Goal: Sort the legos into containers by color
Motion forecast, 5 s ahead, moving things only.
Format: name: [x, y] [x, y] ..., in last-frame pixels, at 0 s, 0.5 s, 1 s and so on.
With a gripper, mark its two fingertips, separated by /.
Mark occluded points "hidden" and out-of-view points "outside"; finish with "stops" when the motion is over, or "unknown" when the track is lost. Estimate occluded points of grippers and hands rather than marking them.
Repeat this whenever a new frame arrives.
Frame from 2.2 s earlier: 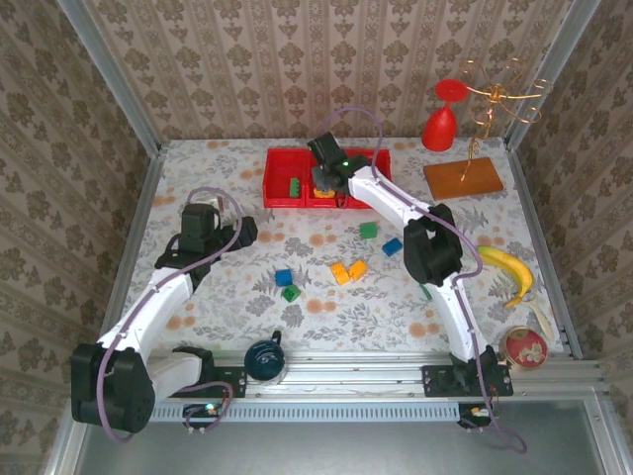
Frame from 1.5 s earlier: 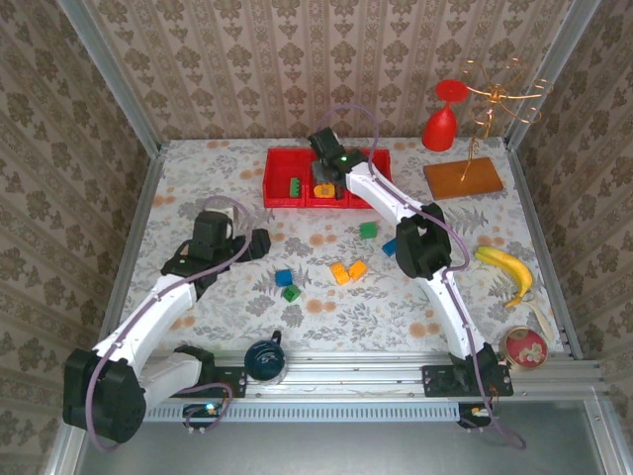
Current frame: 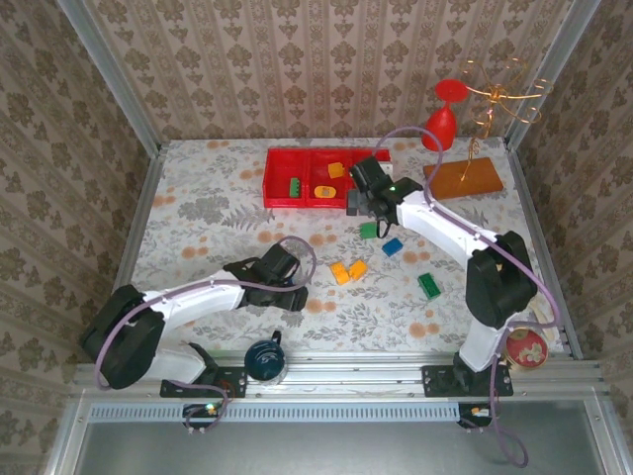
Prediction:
robot's left gripper: [276, 291]/[300, 298] [287, 286]/[308, 293] [292, 293]/[306, 298] [293, 293]/[302, 297] [289, 266]/[299, 270] [274, 201]/[285, 202] [272, 176]/[281, 176] [272, 177]/[285, 178] [262, 179]/[285, 180] [225, 199]/[258, 192] [192, 224]/[224, 209]
robot's right gripper: [359, 203]/[395, 204] [368, 200]/[405, 203] [368, 200]/[405, 203] [371, 206]/[407, 209] [376, 208]/[412, 213] [378, 211]/[415, 219] [372, 219]/[408, 225] [361, 227]/[398, 231] [334, 234]/[370, 233] [290, 256]/[321, 246] [276, 277]/[302, 267]

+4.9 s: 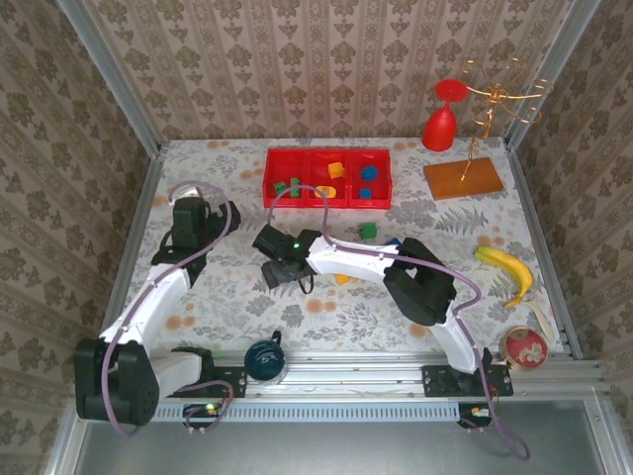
robot's left gripper: [195, 222]/[228, 208] [189, 224]/[221, 208] [193, 225]/[225, 209] [194, 225]/[225, 209] [195, 225]/[226, 210] [196, 226]/[227, 210] [197, 223]/[228, 209] [198, 220]/[230, 206] [233, 209]/[267, 202] [291, 205]/[323, 207] [340, 207]/[367, 216]
robot's right gripper: [276, 276]/[304, 265] [282, 279]/[303, 270] [291, 274]/[305, 269] [303, 257]/[317, 253] [349, 206]/[363, 205] [360, 187]/[374, 186] [366, 177]/[379, 176] [364, 178]/[383, 177] [379, 186]/[406, 188] [412, 219]/[449, 229] [436, 231]/[472, 246]

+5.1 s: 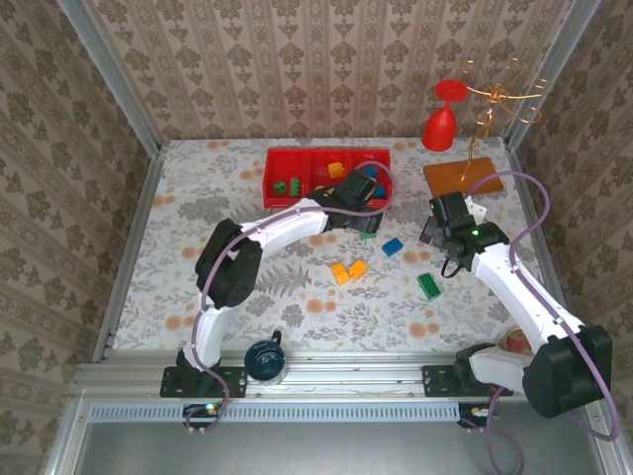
robot's left gripper: [346, 209]/[372, 219] [354, 214]/[378, 224] [355, 218]/[375, 227] [351, 224]/[371, 233] [354, 227]/[368, 233] [335, 219]/[349, 224] [292, 191]/[307, 194] [277, 171]/[292, 172] [270, 160]/[287, 161] [266, 160]/[292, 161] [251, 170]/[285, 171]
robot's right gripper: [437, 232]/[473, 248] [438, 236]/[474, 252] [437, 233]/[472, 250] [434, 232]/[469, 250] [431, 232]/[465, 249] [415, 235]/[450, 250] [391, 247]/[426, 256] [380, 249]/[415, 257] [366, 258]/[402, 265] [358, 262]/[392, 268] [350, 260]/[380, 265]

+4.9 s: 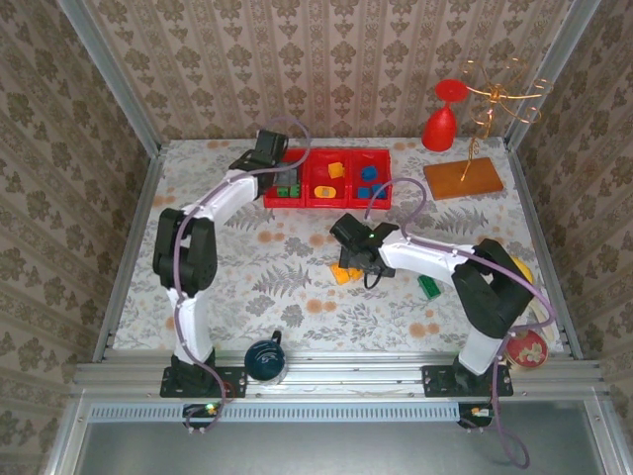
robot's left gripper: [255, 169]/[288, 171] [240, 183]/[274, 181] [230, 186]/[266, 182] [219, 194]/[255, 188] [207, 204]/[242, 195] [209, 207]/[244, 197] [210, 207]/[244, 198] [211, 208]/[245, 199] [211, 208]/[245, 198] [211, 208]/[245, 198] [228, 210]/[263, 204]
robot's right gripper: [352, 260]/[383, 265] [352, 266]/[376, 270] [361, 274]/[373, 276] [360, 267]/[371, 268] [341, 208]/[352, 208] [330, 183]/[340, 182] [331, 177]/[341, 175] [332, 177]/[341, 176] [335, 179]/[345, 177] [327, 165]/[342, 163] [332, 172]/[353, 169]

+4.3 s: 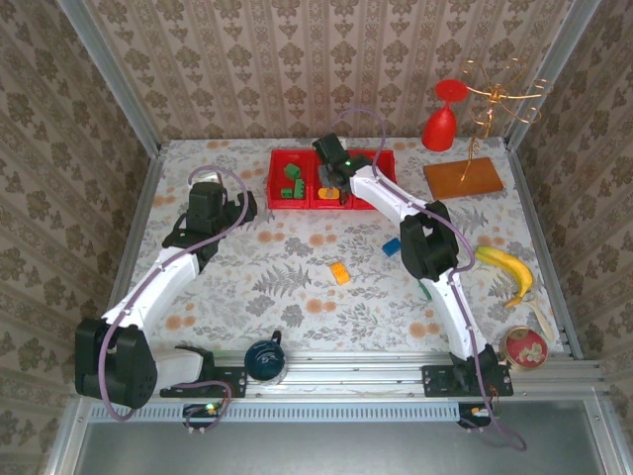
robot's left gripper: [211, 208]/[245, 198] [215, 208]/[249, 199] [253, 215]/[288, 215] [296, 247]/[329, 257] [318, 251]/[348, 265] [315, 257]/[342, 272] [315, 267]/[334, 277] [321, 269]/[332, 275] [317, 263]/[326, 267] [315, 202]/[325, 205] [317, 171]/[326, 173]
robot's right gripper: [331, 175]/[345, 173] [326, 165]/[344, 163] [348, 180]/[377, 180] [383, 227]/[420, 232] [408, 240]/[445, 249] [413, 242]/[450, 253] [413, 241]/[449, 253] [413, 240]/[450, 252] [410, 240]/[446, 252] [401, 243]/[436, 255] [392, 246]/[426, 256]

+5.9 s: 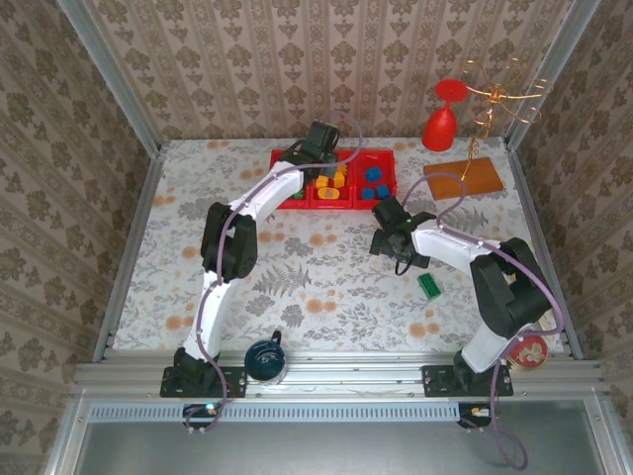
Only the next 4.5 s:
robot's left gripper: [315, 157]/[329, 160] [310, 156]/[327, 161] [283, 153]/[318, 158] [260, 185]/[296, 186] [248, 200]/[284, 199] [243, 202]/[279, 200] stops
robot's right gripper: [383, 249]/[416, 257] [380, 249]/[412, 257] [378, 248]/[405, 255] [374, 244]/[397, 249] [375, 239]/[392, 243] [377, 241]/[387, 242] [375, 227]/[385, 228] [374, 185]/[384, 185] [374, 178]/[383, 178] [365, 168]/[379, 168]

